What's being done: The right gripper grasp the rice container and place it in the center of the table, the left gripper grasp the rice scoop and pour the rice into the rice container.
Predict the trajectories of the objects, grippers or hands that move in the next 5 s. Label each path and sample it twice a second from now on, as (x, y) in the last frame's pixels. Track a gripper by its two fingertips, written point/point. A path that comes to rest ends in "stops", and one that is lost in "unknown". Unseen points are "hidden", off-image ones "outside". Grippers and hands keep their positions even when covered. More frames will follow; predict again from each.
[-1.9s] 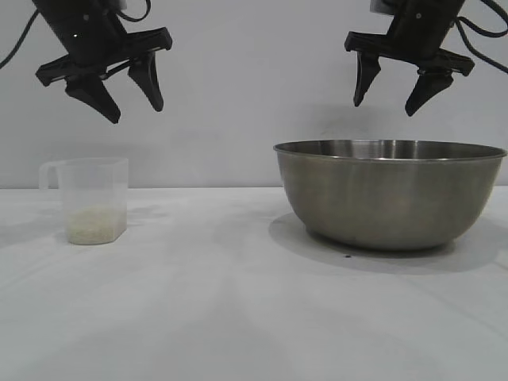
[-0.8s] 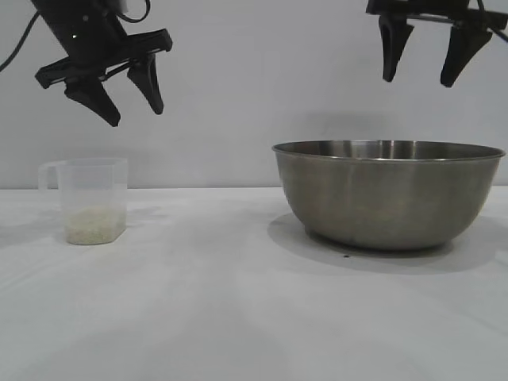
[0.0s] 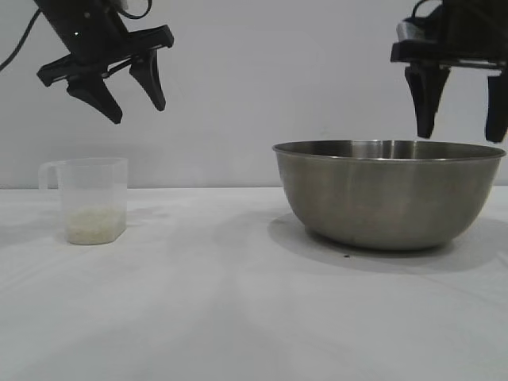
stainless steel bowl: (389, 194) (388, 194) (372, 195) (334, 199) (297, 203) (279, 205) stops
right gripper: (425, 136)/(494, 141) (454, 182)/(493, 179) (462, 179)/(472, 179) (418, 176)/(444, 178) (374, 174)/(415, 177) (357, 117)/(421, 124) (439, 11)/(506, 11) outside outside outside outside

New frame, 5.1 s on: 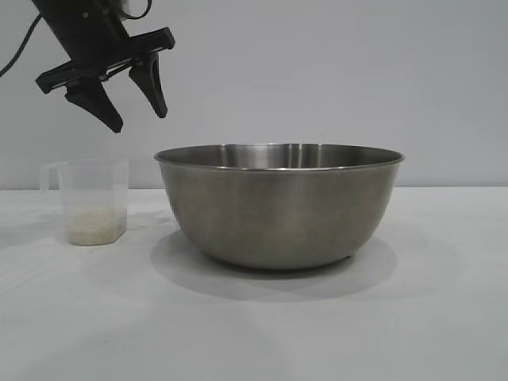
left gripper: (118, 130)/(163, 116) (106, 127)/(150, 117) (48, 34)/(97, 30) outside outside outside outside outside outside outside outside

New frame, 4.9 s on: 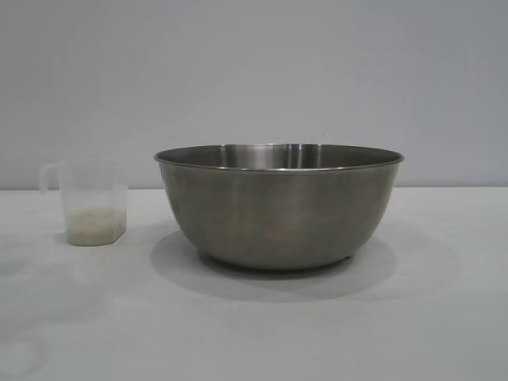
clear plastic measuring cup: (90, 201) (90, 201) (90, 201) (90, 201) (97, 201) (108, 179) (122, 136) (149, 84) (180, 62) (223, 52) (248, 58)
left gripper: outside (29, 169)/(18, 138) (45, 178)/(40, 153) (48, 185)/(47, 163) (60, 184)/(64, 165) (77, 161)/(83, 151) (94, 119)/(100, 110) (122, 70)/(129, 56) (170, 32)/(175, 23) (226, 9)/(230, 4) (261, 12)/(267, 4)

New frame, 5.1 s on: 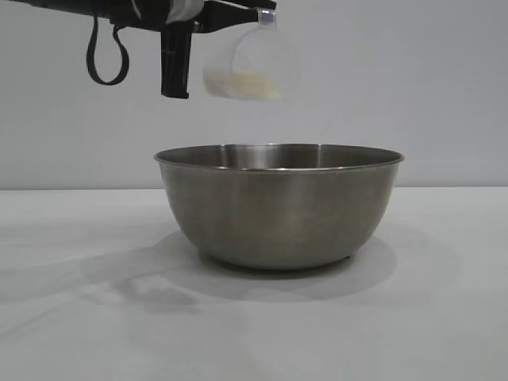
clear plastic measuring cup: (252, 61) (250, 71) (250, 76) (249, 78) (238, 57) (208, 40) (135, 48) (88, 127) (95, 194) (97, 199) (97, 199)
left gripper: (268, 15)/(274, 5) (267, 26)/(275, 15) (274, 32)/(282, 20) (278, 35)/(286, 23) (252, 17)/(258, 11) (211, 8)/(215, 7) (150, 35)/(153, 30) (109, 111)/(110, 106) (105, 174)/(107, 168) (96, 188)/(78, 178) (61, 172)/(49, 146)

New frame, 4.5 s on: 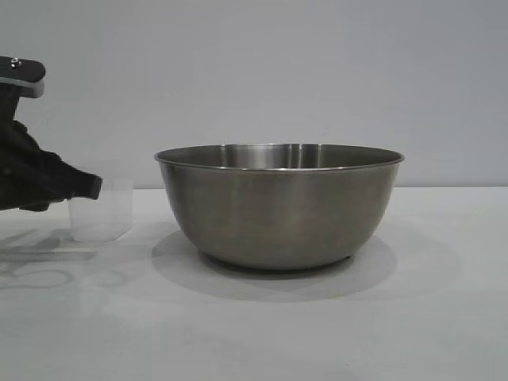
left gripper: (98, 188)/(79, 179) (62, 172)/(50, 147) (30, 158)/(23, 115) (33, 154)/(18, 79) (19, 67)/(0, 8) outside outside outside outside outside outside

